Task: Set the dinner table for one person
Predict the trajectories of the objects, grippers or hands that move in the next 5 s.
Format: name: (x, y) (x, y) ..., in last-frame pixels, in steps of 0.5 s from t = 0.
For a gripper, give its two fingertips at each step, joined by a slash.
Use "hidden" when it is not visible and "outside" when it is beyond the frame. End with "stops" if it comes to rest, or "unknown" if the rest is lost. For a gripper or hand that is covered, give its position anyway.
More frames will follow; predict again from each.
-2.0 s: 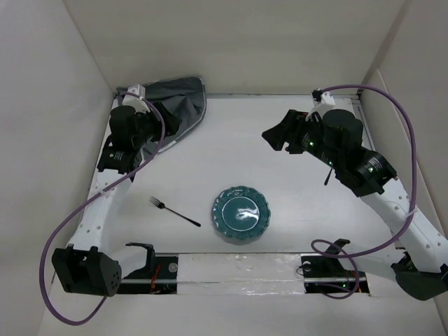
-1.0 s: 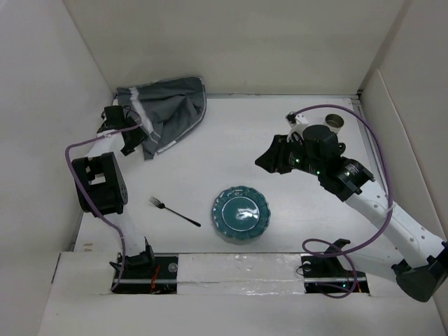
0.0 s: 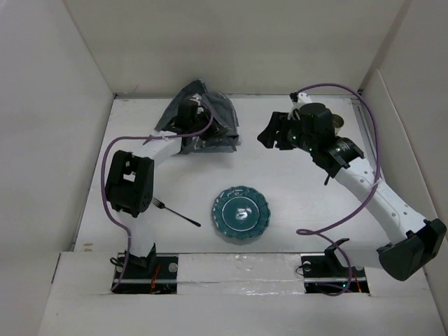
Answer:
gray striped cloth placemat: (202, 120) (203, 125) (203, 126) (203, 126) (202, 125) (202, 124) (206, 117) (219, 98) (225, 98) (232, 80) (229, 128)
robot's left gripper: (223, 132)/(226, 130) (191, 134)/(201, 129) (149, 163)/(157, 153) (150, 154)/(154, 147) (147, 145)/(148, 144) (147, 135)/(147, 134) (146, 111)/(147, 110) (127, 48)/(128, 47) (135, 42)/(136, 40) (150, 63)/(150, 62) (166, 159)/(166, 158)
robot's right gripper: (258, 137)/(271, 137) (266, 144)/(266, 144) (264, 150)/(267, 150) (260, 156)/(269, 157) (259, 166)/(260, 166) (243, 163)/(250, 166) (255, 144)/(255, 144) (307, 68)/(307, 68) (306, 43)/(306, 43) (312, 54)/(312, 54) (293, 158)/(293, 158)

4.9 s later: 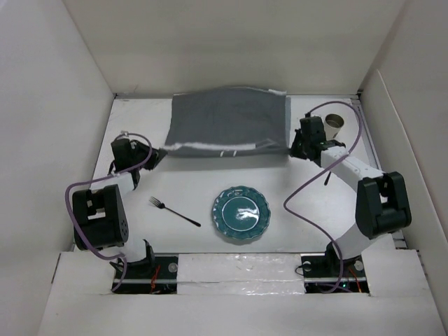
gray striped cloth placemat: (230, 123) (228, 141) (230, 145) (231, 149) stops
teal plate: (241, 213) (241, 213) (241, 213) (241, 213) (241, 213) (240, 213) (232, 182) (226, 146) (225, 147) (226, 152) (226, 152)
robot's left gripper: (164, 151)/(165, 150) (167, 168)/(168, 167) (168, 171)/(168, 170) (169, 159)/(173, 155) (200, 154)/(203, 153) (196, 156)/(200, 155) (181, 123)/(187, 121) (181, 136)/(187, 134) (182, 142)/(188, 141) (188, 142)/(190, 142) (188, 147)/(195, 146)
robot's right gripper: (294, 151)/(294, 151) (294, 174)/(294, 174) (296, 182)/(296, 182) (289, 183)/(289, 183) (261, 208)/(270, 211) (258, 210)/(258, 210) (259, 179)/(259, 179) (243, 137)/(243, 137) (241, 147)/(246, 153) (274, 130)/(274, 130) (350, 111)/(356, 118)

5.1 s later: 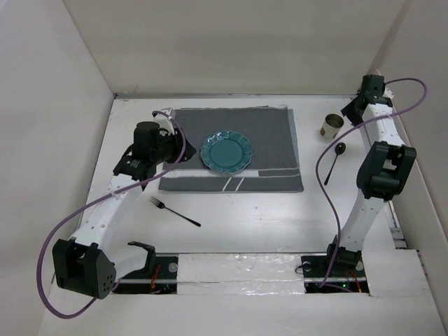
cream metal cup: (332, 126) (333, 126) (333, 124) (329, 118) (287, 105) (273, 113) (272, 116) stops
black spoon: (335, 163) (335, 163) (335, 163) (335, 163) (335, 163) (335, 163) (335, 163) (335, 163) (335, 163) (331, 163) (312, 147)
robot's left gripper: (188, 150)/(195, 150) (188, 155)/(195, 154) (189, 156)/(196, 156) (189, 155)/(196, 155) (189, 155)/(196, 155) (189, 155)/(196, 155) (189, 155)/(196, 155) (193, 155)/(195, 155) stops
robot's right gripper: (348, 117)/(354, 123) (347, 124)/(348, 126) (345, 125)/(345, 125) (338, 114)/(338, 114) (297, 101)/(297, 101) (282, 113)/(282, 113) (282, 112)/(288, 117) (341, 144)/(342, 145) (336, 161)/(341, 164) (336, 160)/(337, 161) (324, 141)/(324, 141)

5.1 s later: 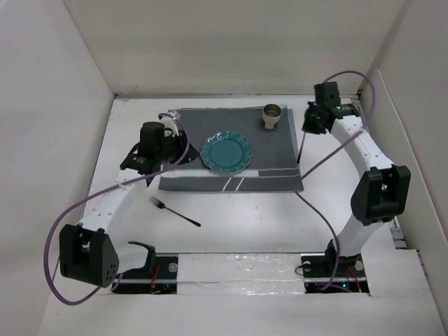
black spoon: (304, 139) (264, 150) (262, 154) stops
black fork: (174, 211) (174, 211) (174, 211) (174, 211) (174, 211) (175, 213) (172, 179) (177, 158) (186, 158) (189, 157) (190, 152)
robot's left gripper: (195, 154)/(199, 153) (189, 154)/(190, 154) (174, 176)/(177, 174) (166, 204)/(174, 197) (166, 214)/(173, 207) (171, 213)/(173, 211) (166, 183)/(167, 181) (176, 146)/(178, 145) (187, 153)/(189, 153) (189, 153)/(191, 153) (191, 150)/(193, 150)
robot's right gripper: (305, 131)/(305, 131) (264, 144)/(264, 144) (260, 149)/(264, 148) (254, 139)/(264, 139) (255, 147)/(265, 147) (251, 150)/(260, 150) (255, 148)/(262, 148) (260, 152)/(265, 153) (264, 158)/(270, 159) (264, 161)/(270, 162) (263, 163)/(269, 163)

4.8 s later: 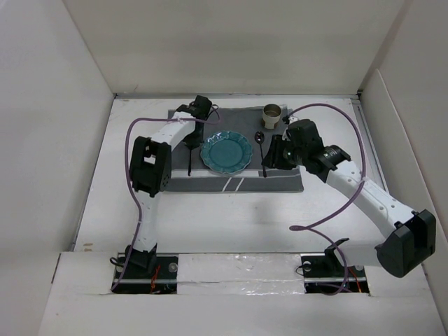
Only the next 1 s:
robot's left gripper: (191, 148)/(193, 148) (184, 149)/(196, 150) (174, 107)/(176, 107)
robot's right gripper: (263, 163)/(269, 163) (263, 163)/(269, 164) (282, 137)/(282, 137)

